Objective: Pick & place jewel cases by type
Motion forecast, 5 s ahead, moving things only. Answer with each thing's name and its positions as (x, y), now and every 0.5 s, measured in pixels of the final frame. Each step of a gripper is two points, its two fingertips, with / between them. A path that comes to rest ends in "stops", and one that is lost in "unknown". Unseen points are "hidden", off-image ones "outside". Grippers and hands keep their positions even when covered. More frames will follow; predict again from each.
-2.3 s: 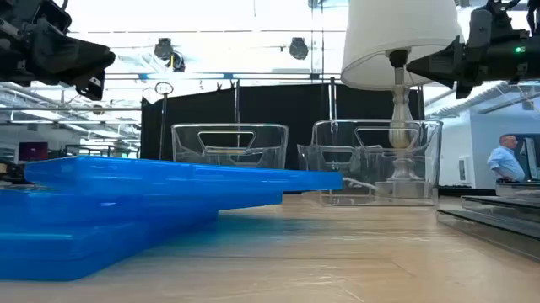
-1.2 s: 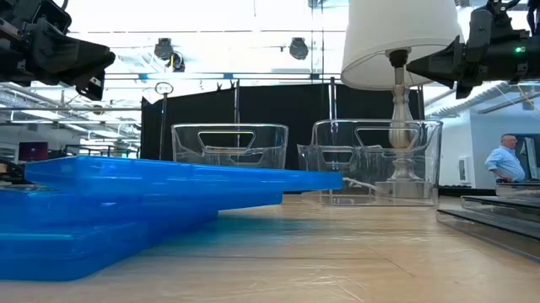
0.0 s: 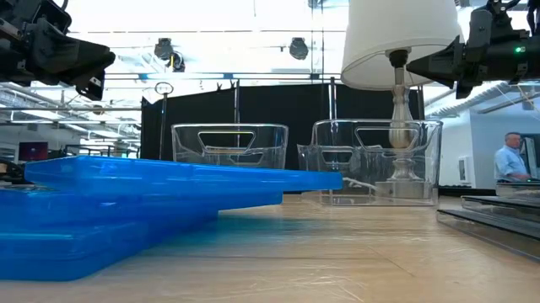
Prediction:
left gripper: (114, 56)/(109, 50) (114, 56)/(109, 50) (114, 56)/(109, 50) (114, 56)/(109, 50) (114, 56)/(109, 50) (114, 56)/(109, 50) (114, 56)/(109, 50) (114, 52)/(109, 45) (117, 43)/(111, 35) (129, 48)/(125, 40) (140, 48)/(136, 41)
right gripper: (407, 66)/(407, 69) (407, 66)/(407, 69) (407, 66)/(407, 69) (407, 66)/(407, 69) (407, 66)/(407, 69) (407, 66)/(407, 69) (407, 66)/(407, 69) (407, 66)/(407, 69) (406, 64)/(406, 67) (405, 54)/(406, 57) (427, 52)/(429, 56)

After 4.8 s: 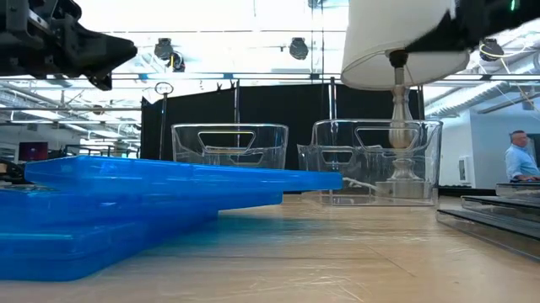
left gripper: (137, 51)/(132, 43) (145, 45)/(140, 39) (230, 25)/(228, 17) (309, 14)/(307, 5) (363, 10)/(360, 2) (432, 15)/(429, 5) outside outside outside outside outside
right gripper: (404, 48)/(405, 51) (462, 59)/(466, 62) (520, 109)/(525, 112) outside outside outside outside outside outside outside outside

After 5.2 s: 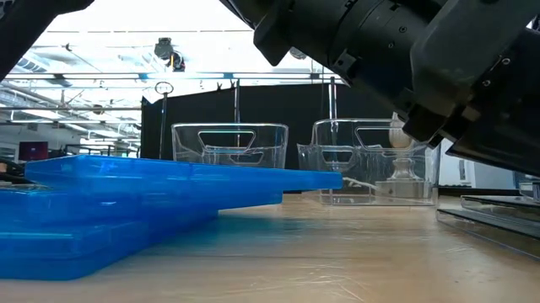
clear jewel case: (529, 190) (528, 190) (527, 185) (525, 162) (523, 139) hidden (531, 25) (510, 29) (420, 63) (367, 102) (365, 136)
right gripper: outside outside outside outside outside outside outside (481, 17)/(487, 22) (424, 31)/(429, 36) (379, 61)/(385, 64) (373, 94)/(379, 95)

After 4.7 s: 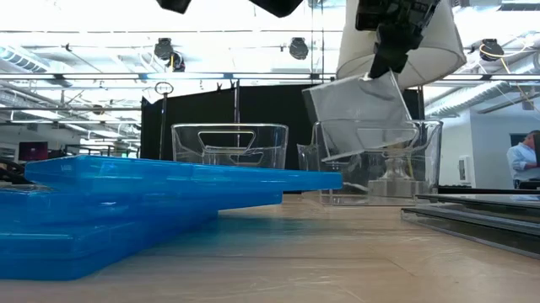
clear jewel case: (360, 116) (368, 150) (369, 166) (370, 182) (371, 198) stops
left gripper: outside outside outside outside outside outside (98, 32)/(86, 16) (74, 33)/(61, 16) (49, 37)/(27, 27) (45, 48)/(23, 41) (47, 61)/(25, 56)
right gripper: (369, 77)/(375, 78) (376, 105)/(381, 107) (372, 74)/(385, 78) (367, 43)/(388, 50) (362, 13)/(391, 21) (345, 38)/(371, 48) (312, 37)/(342, 75) (282, 0)/(292, 25) (332, 0)/(329, 31) (326, 22)/(331, 63) (307, 49)/(323, 101)

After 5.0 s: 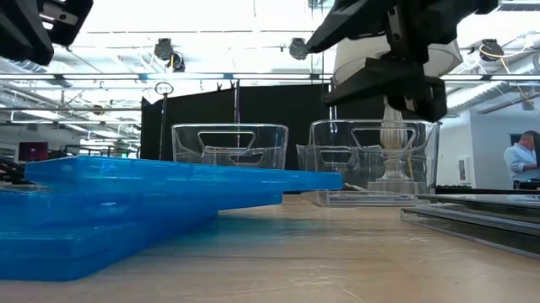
blue plastic case: (177, 176) (177, 176) (177, 176) (177, 176) (177, 176) (177, 176) (165, 176) (147, 167) (147, 95) (194, 49) (243, 32)
left gripper: (47, 61)/(25, 56) (46, 61)/(22, 52) (17, 90)/(0, 82) (28, 93)/(6, 87) (35, 94)/(10, 89) (24, 149)/(0, 145) (22, 163)/(0, 160) (21, 163)/(0, 160) outside outside outside
right gripper: (307, 49)/(323, 101) (327, 104)/(352, 145) (333, 139)/(357, 177) (325, 147)/(348, 182) (311, 165)/(337, 199) (297, 167)/(322, 204) (298, 166)/(311, 191) (287, 131)/(301, 151) (287, 43)/(299, 62) outside (293, 2)/(301, 8)

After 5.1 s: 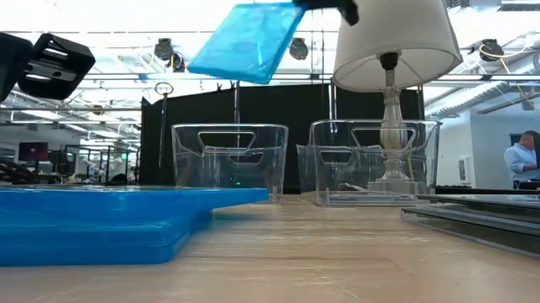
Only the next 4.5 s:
blue plastic case: (246, 43) (241, 116) (237, 152) (228, 172) (224, 195) stops
left gripper: outside outside outside outside outside (76, 111)/(56, 106) (147, 54)/(130, 44) (162, 47)/(145, 38) (206, 60)/(212, 49) outside
right gripper: (293, 2)/(301, 8) (275, 69)/(282, 72) (269, 103)/(275, 105) (267, 112)/(275, 116) (275, 88)/(281, 101) (315, 37)/(316, 50) (390, 10)/(396, 21) (446, 7)/(463, 30) (472, 15)/(503, 38) outside

